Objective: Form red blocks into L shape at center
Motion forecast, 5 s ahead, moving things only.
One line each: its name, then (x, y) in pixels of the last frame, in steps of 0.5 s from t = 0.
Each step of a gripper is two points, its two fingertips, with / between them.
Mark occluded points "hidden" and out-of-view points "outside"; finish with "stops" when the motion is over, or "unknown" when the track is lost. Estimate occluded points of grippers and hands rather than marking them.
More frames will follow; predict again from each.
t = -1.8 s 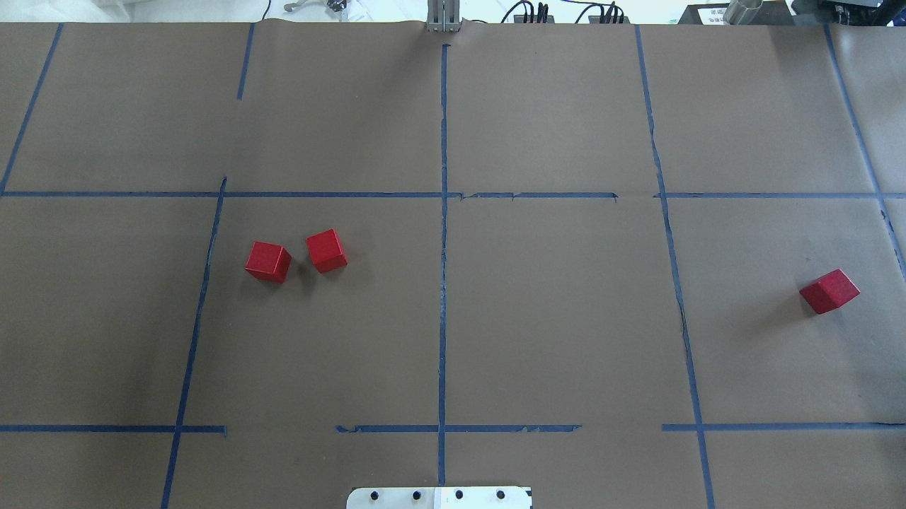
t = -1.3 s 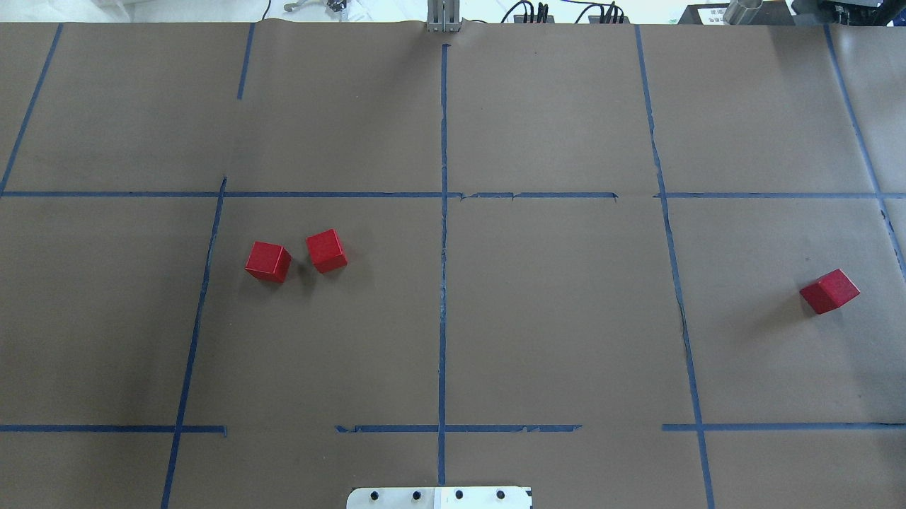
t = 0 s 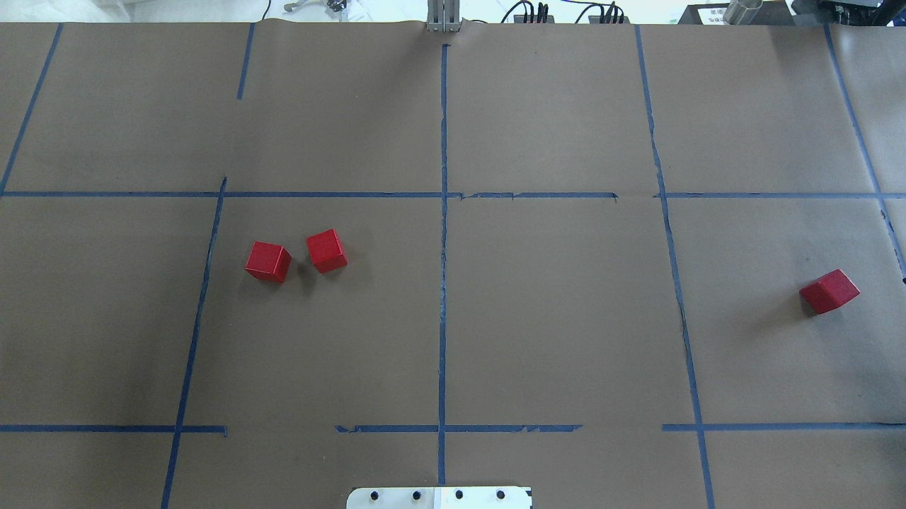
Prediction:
red cube: (830, 291) (830, 291) (830, 291) (829, 291) (823, 288) (771, 281) (645, 288) (514, 314) (460, 318) (440, 322) (438, 324)
robot's right gripper: outside (845, 288)/(886, 266) (822, 294)/(861, 271) (820, 303)/(858, 279) (822, 304)/(847, 287) (789, 292)/(811, 278) (643, 296)/(669, 287) (506, 320)/(537, 316) (433, 328)/(465, 328) (421, 327)/(453, 329) (422, 332)/(453, 334)

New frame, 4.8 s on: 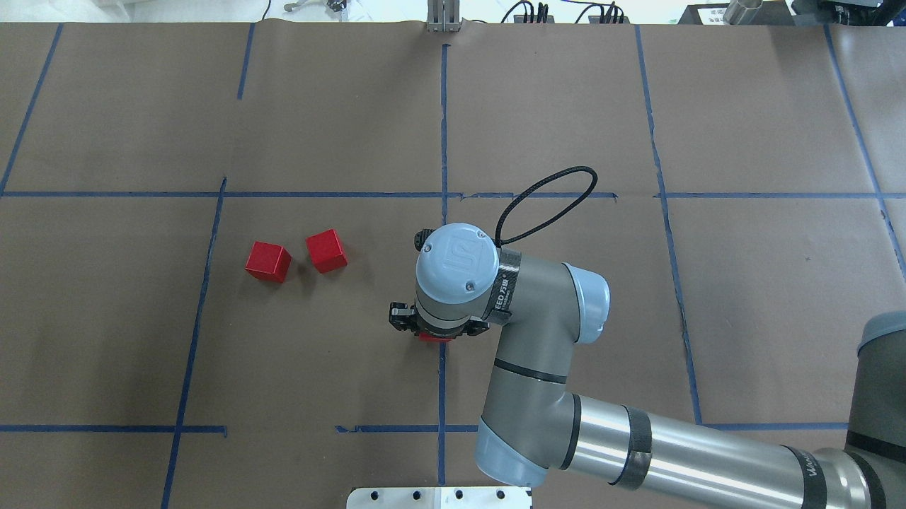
robot's left gripper: outside outside outside outside outside outside (121, 209)/(179, 192) (266, 261)/(319, 237) (293, 258)/(342, 234) (294, 258)/(343, 237) (301, 255)/(344, 239)
robot's right gripper: (421, 330)/(452, 333) (424, 333)/(455, 335) (425, 333)/(457, 335) (415, 329)/(469, 332) (409, 323)/(464, 326) (433, 285)/(492, 291) (520, 222)/(580, 228) (603, 211)/(661, 211) (619, 216)/(676, 215) stops

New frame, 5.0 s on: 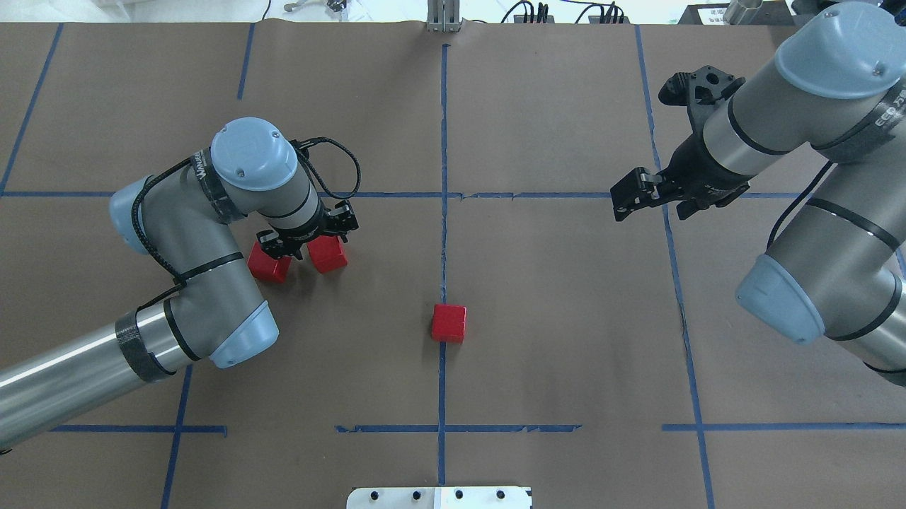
red cube: (327, 250) (327, 252) (362, 246) (397, 241) (422, 247) (449, 267) (450, 279) (448, 283) (447, 291) (446, 299) (446, 301)
robot's left gripper: (301, 255)/(344, 239) (305, 255)/(342, 241) (324, 249)/(353, 239) (373, 238)/(403, 230) (420, 239)/(451, 235) (436, 267)/(467, 265) (435, 276)/(465, 273) (433, 277)/(464, 275) (435, 284)/(466, 282) (431, 298)/(462, 296) (427, 305)/(472, 303)
robot's right gripper: (619, 216)/(676, 215) (618, 216)/(676, 214) (619, 216)/(677, 215) (626, 220)/(684, 219) (633, 224)/(691, 222) stops

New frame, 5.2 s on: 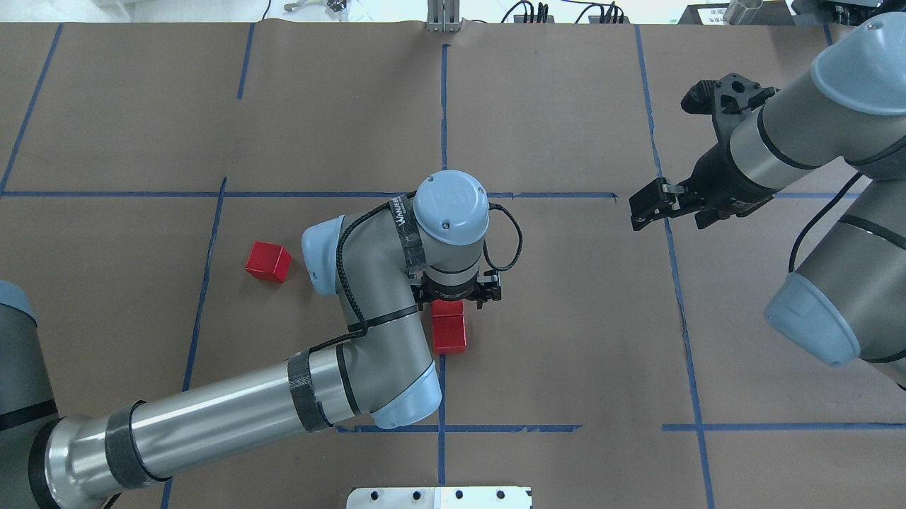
red cube: (268, 262) (268, 262) (268, 262) (268, 262) (268, 262) (268, 262) (268, 262) (274, 261) (280, 260) (347, 263) (376, 294)
robot's left gripper: (425, 306)/(479, 304) (416, 274)/(473, 271) (317, 238)/(373, 242) (254, 235)/(308, 245) (247, 246)/(299, 255) (248, 258)/(299, 266) (248, 260)/(298, 268) (258, 264)/(292, 269) (282, 259)/(313, 261) (339, 274)/(367, 259) (369, 307)/(380, 277)

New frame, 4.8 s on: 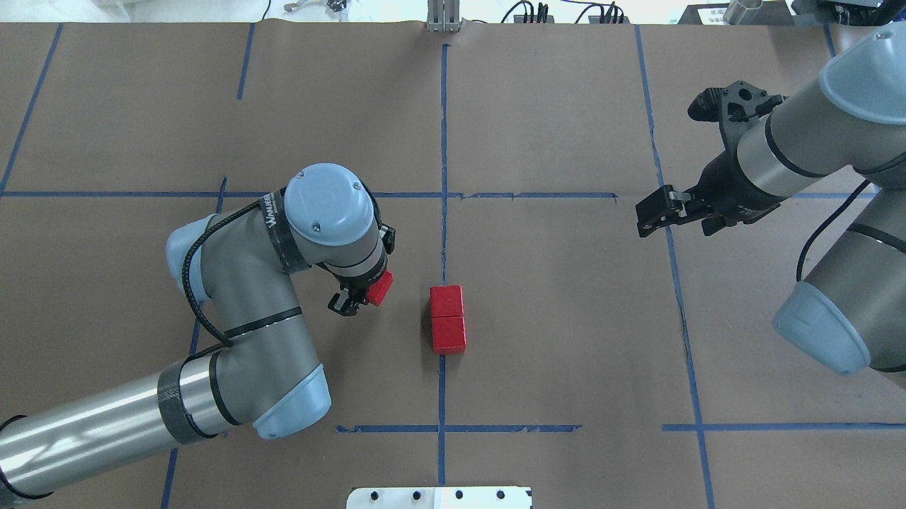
red cube: (374, 286) (386, 305) (402, 311) (408, 311) stops
robot's left gripper: (364, 300)/(380, 272) (384, 325)/(388, 293) (408, 333)/(409, 301) (410, 333)/(410, 301) (413, 331)/(413, 300) (415, 330)/(415, 299) (415, 327)/(415, 296) (415, 327)/(415, 296) (416, 333)/(416, 287) (424, 330)/(424, 276) (408, 316)/(414, 257)

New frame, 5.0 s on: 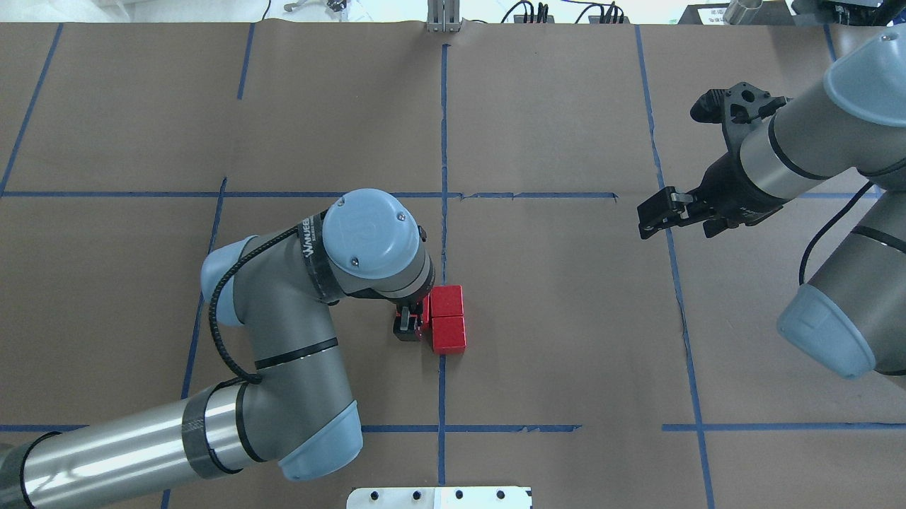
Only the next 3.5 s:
robot's left gripper: (408, 316)/(414, 257) (319, 301)/(351, 245) (180, 270)/(238, 236) outside/(39, 213) outside outside outside outside
robot's right gripper: (644, 233)/(703, 231) (700, 220)/(760, 218) (819, 207)/(877, 199) outside outside outside outside outside

